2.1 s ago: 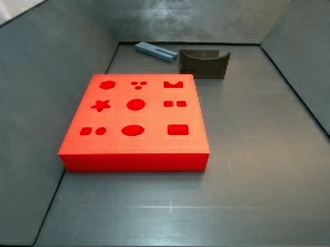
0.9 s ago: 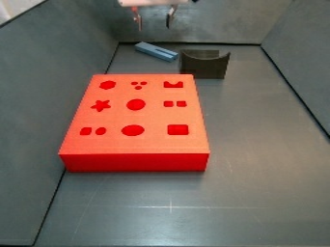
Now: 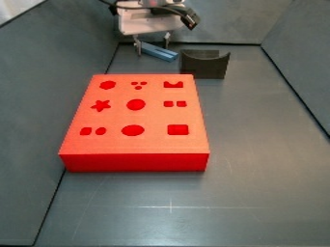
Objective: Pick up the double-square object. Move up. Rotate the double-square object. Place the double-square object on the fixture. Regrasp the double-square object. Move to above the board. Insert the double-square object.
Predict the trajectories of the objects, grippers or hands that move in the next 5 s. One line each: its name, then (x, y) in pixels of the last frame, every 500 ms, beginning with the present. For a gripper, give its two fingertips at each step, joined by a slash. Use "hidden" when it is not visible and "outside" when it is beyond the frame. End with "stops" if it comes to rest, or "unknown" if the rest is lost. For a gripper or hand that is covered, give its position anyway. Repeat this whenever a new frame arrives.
blue double-square peg: (156, 52) (156, 51) (156, 51) (156, 51) (156, 41) (153, 33) (150, 31) (146, 30) (143, 30) (141, 29) (141, 28)
gripper: (165, 50)/(142, 54) (159, 52)/(149, 54) (158, 51)/(148, 53) (158, 50)/(148, 52) (158, 39)/(148, 41) (156, 33)/(145, 35) (155, 29)/(142, 30) (155, 29)/(142, 29) (155, 30)/(142, 29) (153, 31)/(143, 28) (152, 31)/(145, 28)

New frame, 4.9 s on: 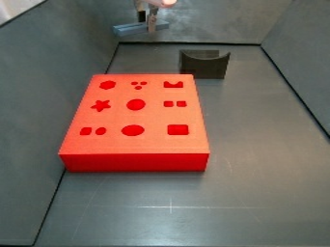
blue double-square peg: (141, 28) (141, 27) (141, 26) (143, 26) (144, 26) (147, 27) (147, 31) (147, 35) (147, 42) (148, 56) (148, 59)
gripper: (152, 31)/(145, 28) (150, 31)/(147, 27) (148, 32)/(149, 27) (145, 31)/(151, 27) (143, 31)/(153, 28) (142, 30)/(154, 28) (142, 30)/(155, 29) (141, 32)/(154, 32) (142, 48)/(154, 48) (143, 62)/(155, 62) (136, 56)/(163, 55)

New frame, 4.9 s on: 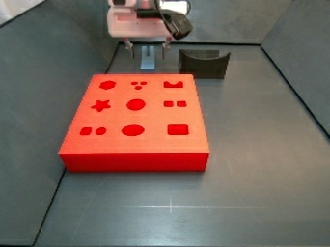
gripper: (136, 58)/(163, 58) (135, 42)/(163, 42) (133, 30)/(163, 28) (135, 36)/(161, 30) (138, 37)/(158, 29) (142, 38)/(154, 28) (147, 38)/(149, 28) (153, 38)/(144, 28) (157, 37)/(140, 29) (161, 35)/(136, 31) (163, 34)/(134, 32)

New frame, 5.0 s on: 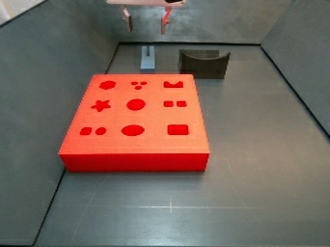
blue double-square peg: (148, 59) (148, 59) (148, 58) (148, 58) (147, 54) (146, 37) (146, 19) (152, 12) (160, 9) (170, 7) (184, 7)
gripper: (163, 34)/(134, 32) (162, 35)/(133, 35) (162, 50)/(134, 50) (162, 63)/(135, 63) (155, 57)/(143, 57) (156, 42)/(143, 42) (156, 24)/(142, 25) (155, 3)/(140, 3) (164, 6)/(149, 6) (180, 9)/(165, 9) (193, 10)/(178, 10)

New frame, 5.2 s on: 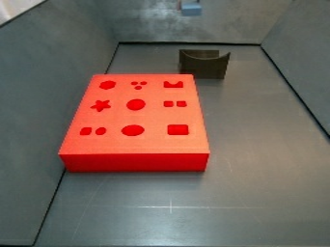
blue double-square peg: (190, 7) (205, 2) (209, 3) (208, 6) (205, 37) (206, 46) (206, 51) (205, 55) stops
gripper: (198, 9)/(183, 10) (211, 7)/(195, 8) (219, 7)/(203, 8) (218, 11)/(201, 12) (214, 39)/(200, 39) (214, 52)/(200, 51) (223, 52)/(192, 51) (229, 30)/(195, 29) (235, 8)/(199, 6) outside outside

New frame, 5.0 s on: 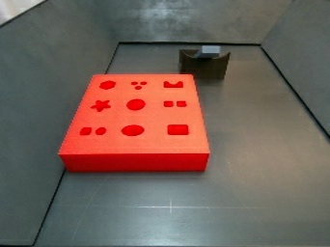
blue double-square peg: (205, 55) (205, 55) (205, 55) (205, 55) (205, 55) (205, 55) (205, 55) (205, 55) hidden (202, 32) (202, 18)
gripper: outside outside outside outside outside outside (230, 23)/(195, 23) (226, 48)/(193, 49) (215, 56)/(200, 56) (213, 39)/(197, 39) (214, 11)/(195, 11)

